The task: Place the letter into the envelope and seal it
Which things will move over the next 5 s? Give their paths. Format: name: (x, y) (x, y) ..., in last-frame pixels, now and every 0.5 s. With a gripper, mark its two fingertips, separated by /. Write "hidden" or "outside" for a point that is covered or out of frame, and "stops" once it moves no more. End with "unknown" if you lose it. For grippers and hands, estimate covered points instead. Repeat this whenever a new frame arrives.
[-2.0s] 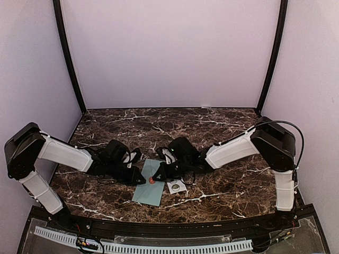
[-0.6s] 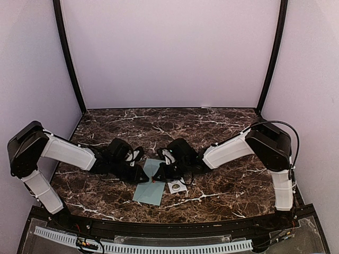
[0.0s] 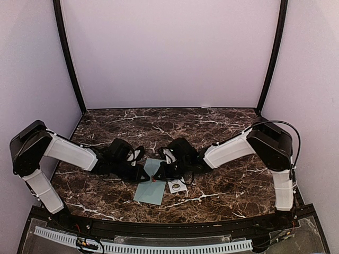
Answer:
light blue envelope: (152, 181) (154, 180) (154, 180) (154, 180) (154, 180) (154, 180) (155, 179) (156, 178) stops
round red seal sticker: (154, 180) (153, 177) (154, 178) (155, 178) (156, 178) (156, 178) (157, 177) (158, 176) (159, 175) stops
robot's left gripper: (148, 179)/(149, 179) (149, 178)/(150, 178) (149, 178)/(150, 178) (149, 178)/(152, 178) (149, 178)/(154, 177) (150, 177)/(154, 177) (151, 177)/(154, 177) (152, 176)/(154, 176) (153, 175)/(155, 175) stops
robot's right gripper: (155, 177)/(155, 177) (155, 175)/(155, 175) (157, 176)/(157, 176) (157, 176)/(158, 176) (158, 177)/(158, 177) (158, 177)/(158, 177) (158, 176)/(158, 176) (158, 175)/(159, 175) (157, 172)/(162, 173) (158, 172)/(165, 172) (162, 170)/(169, 169)

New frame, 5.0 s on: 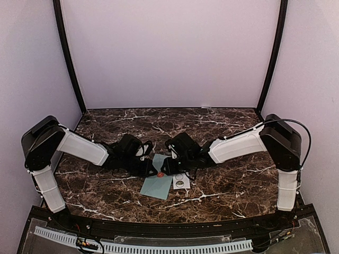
robot's right gripper: (162, 170)/(169, 169) (163, 171)/(166, 170) (160, 170)/(160, 170) (159, 173)/(159, 173) (160, 173)/(160, 173) (161, 173)/(161, 173) (164, 172)/(164, 172) (166, 171)/(167, 171) (171, 171)/(171, 171) (164, 168)/(164, 168) (161, 174)/(161, 174)

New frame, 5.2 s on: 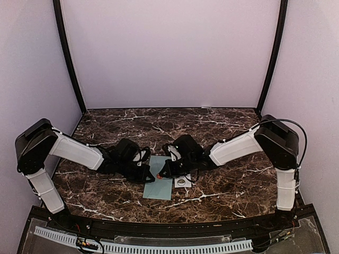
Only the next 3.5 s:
robot's left gripper: (154, 180)/(154, 180) (154, 180)/(154, 180) (154, 180)/(154, 180) (152, 179)/(155, 178) (137, 138)/(150, 138) (91, 136)/(103, 131) (65, 141)/(80, 135) (63, 137)/(79, 132)
robot's right gripper: (160, 175)/(160, 175) (159, 176)/(160, 176) (160, 177)/(160, 177) (161, 177)/(164, 177) (167, 147)/(184, 145) (216, 138)/(233, 140) (264, 125)/(280, 131) (267, 135)/(284, 138)

